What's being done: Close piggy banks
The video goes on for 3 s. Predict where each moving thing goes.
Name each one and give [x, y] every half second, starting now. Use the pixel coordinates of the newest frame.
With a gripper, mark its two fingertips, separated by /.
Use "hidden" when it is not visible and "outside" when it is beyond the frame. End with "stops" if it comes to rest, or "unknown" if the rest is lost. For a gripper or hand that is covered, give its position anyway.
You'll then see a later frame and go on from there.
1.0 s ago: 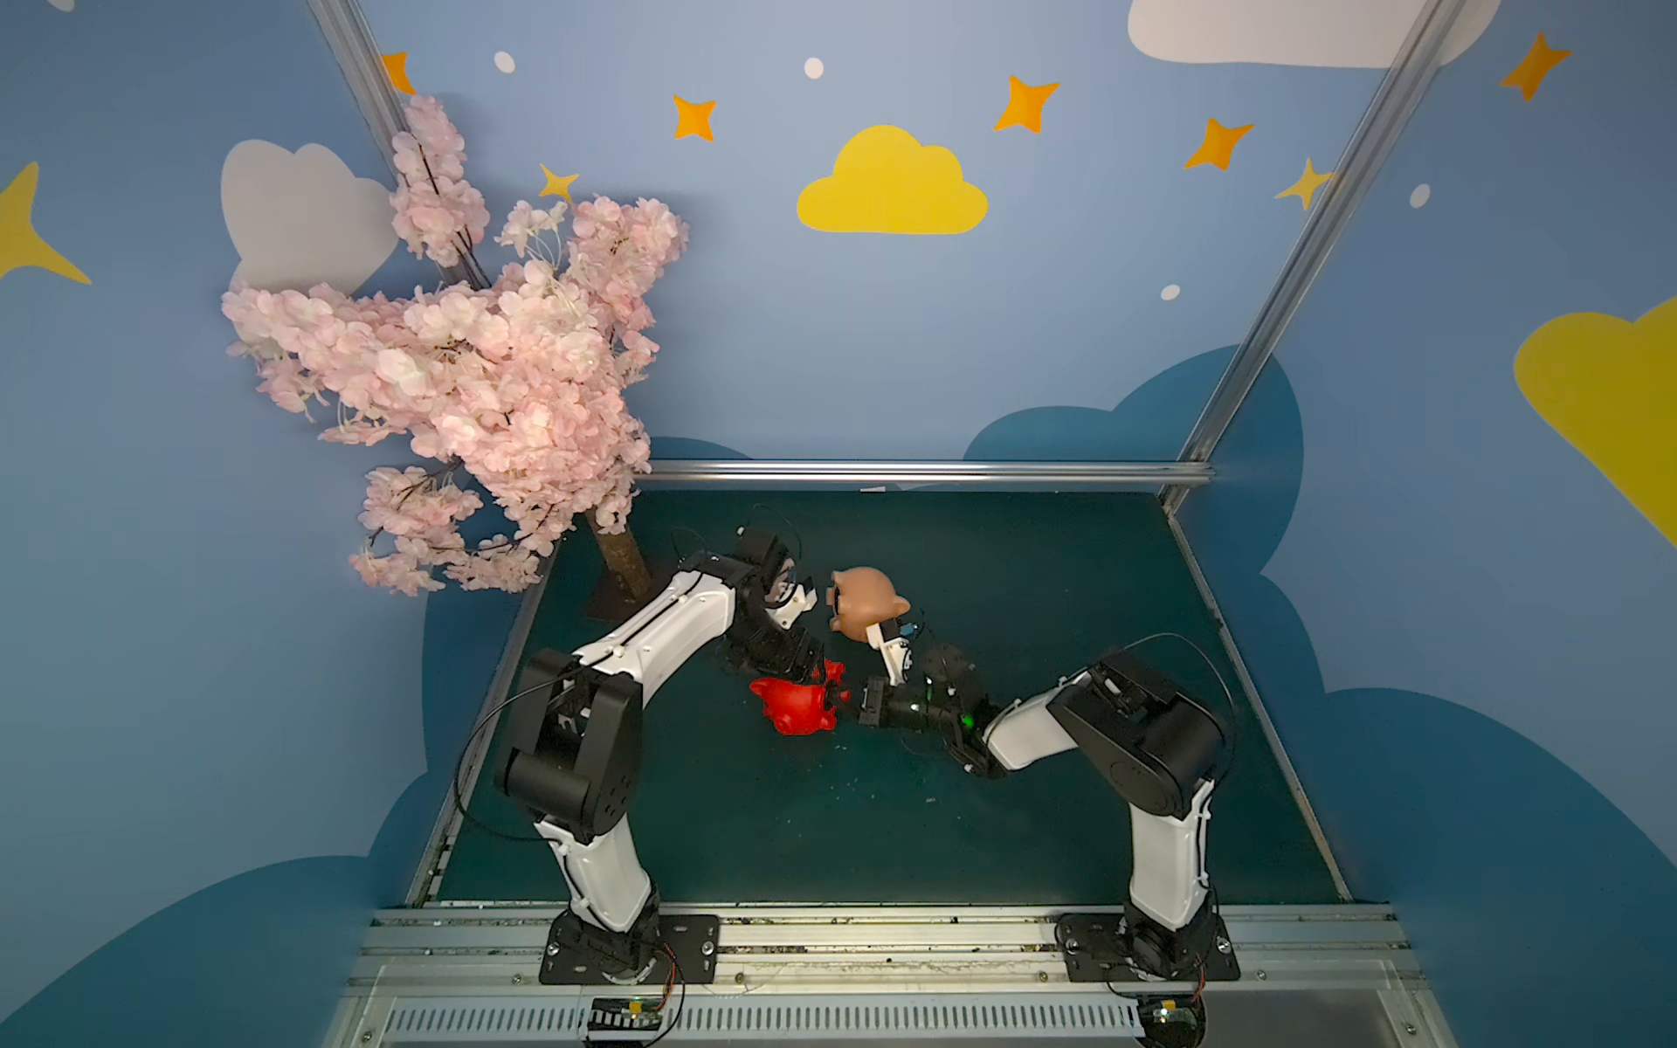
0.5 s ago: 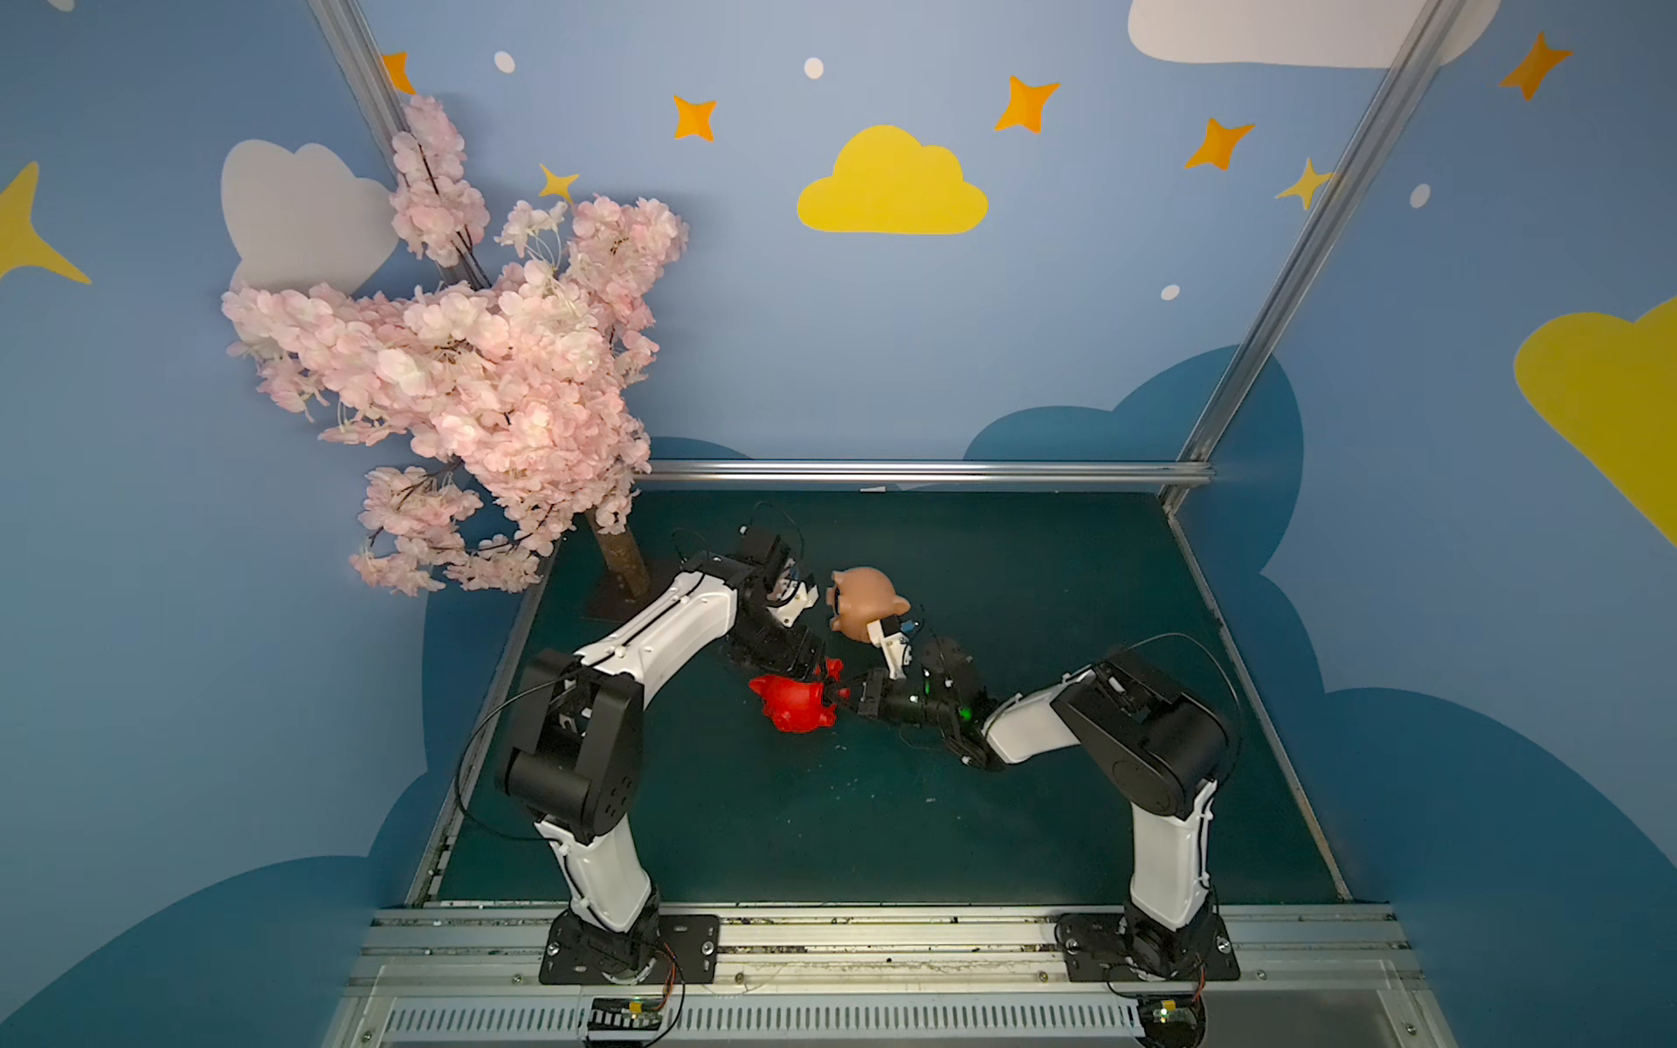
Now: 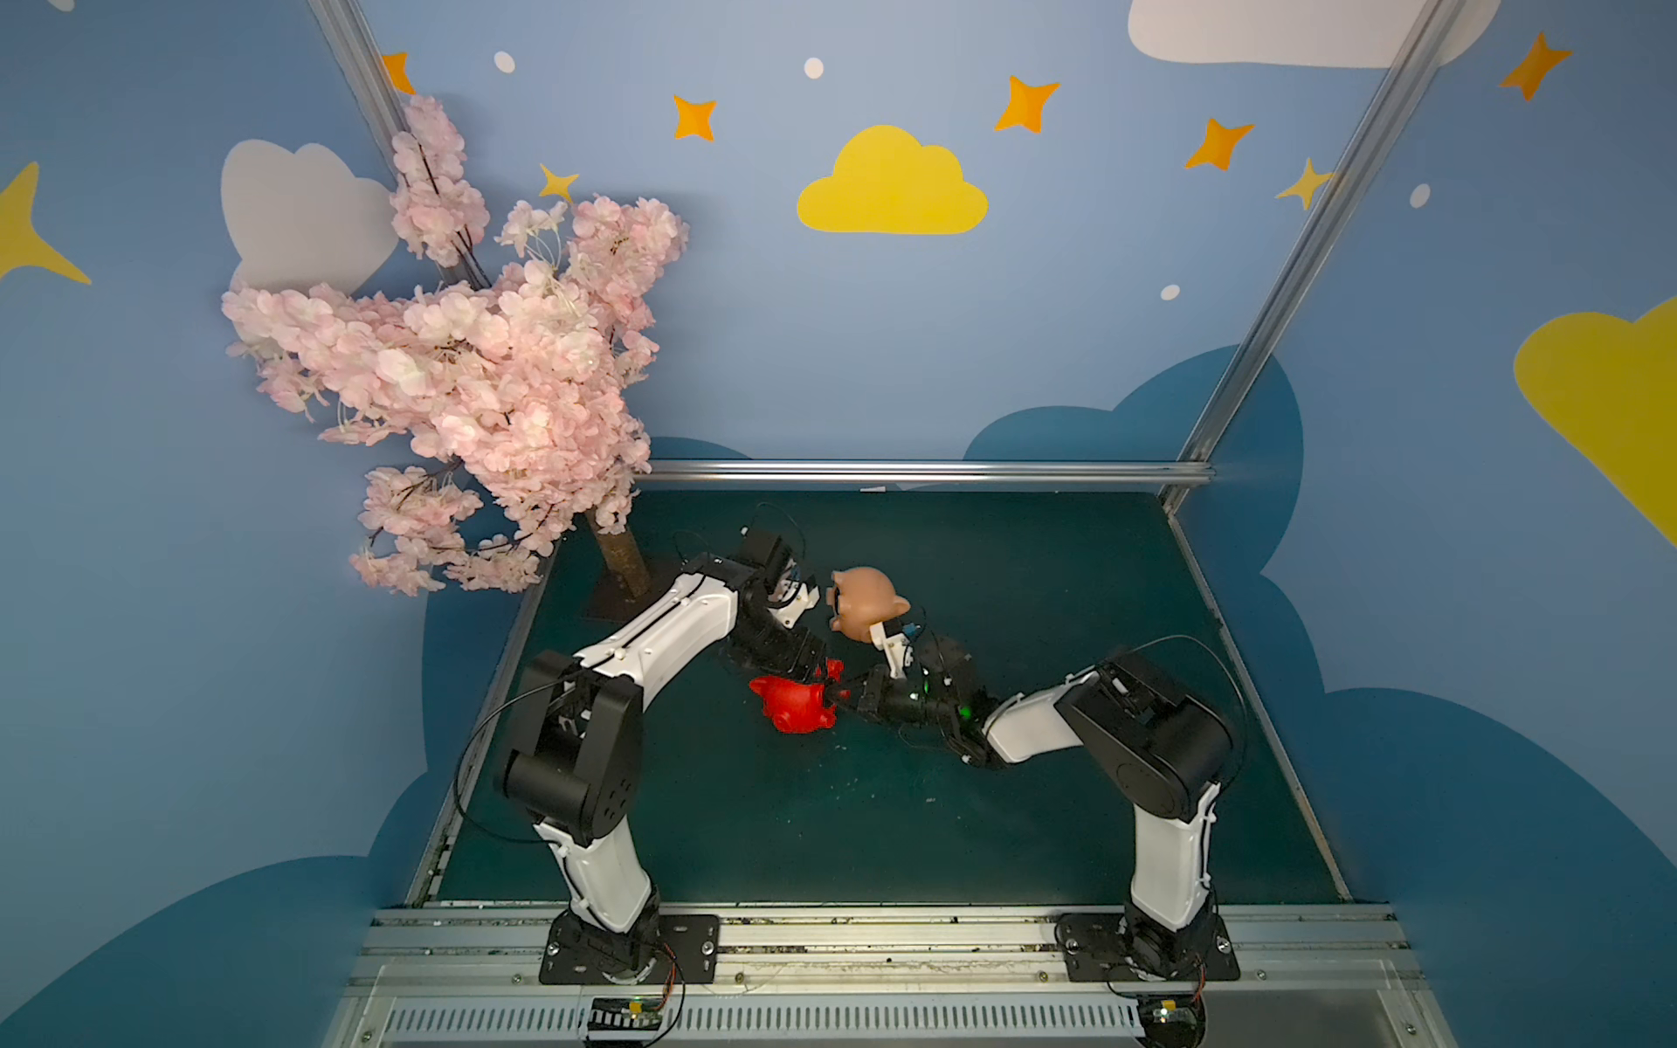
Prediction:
left gripper: [799, 689]/[823, 671] [802, 689]/[825, 671] [814, 674]/[832, 654] [787, 649]/[796, 620] [724, 660]/[725, 626] [697, 677]/[697, 647] [708, 683]/[709, 653]
right gripper: [836, 700]/[836, 689] [836, 702]/[836, 692] [858, 702]/[858, 689] [910, 666]/[910, 653] [999, 648]/[1002, 631] [1059, 648]/[1063, 626] [1063, 656]/[1066, 632]

